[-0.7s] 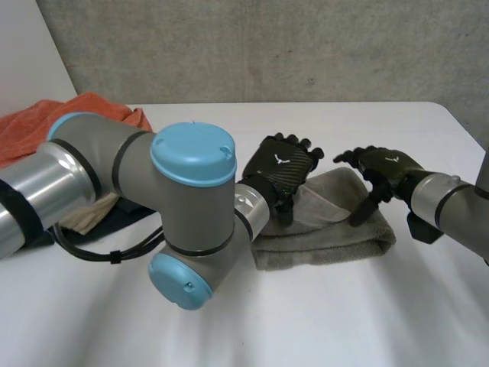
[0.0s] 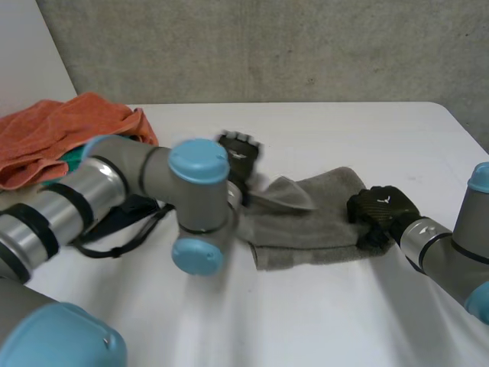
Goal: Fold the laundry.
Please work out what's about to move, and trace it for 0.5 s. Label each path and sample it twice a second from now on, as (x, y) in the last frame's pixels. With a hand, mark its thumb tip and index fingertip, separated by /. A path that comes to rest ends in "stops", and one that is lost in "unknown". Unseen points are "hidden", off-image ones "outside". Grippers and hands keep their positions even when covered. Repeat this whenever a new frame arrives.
left robot hand: (244, 203)/(258, 156) (222, 202)/(236, 140)
right robot hand: (361, 245)/(352, 219) (387, 236)/(376, 208)

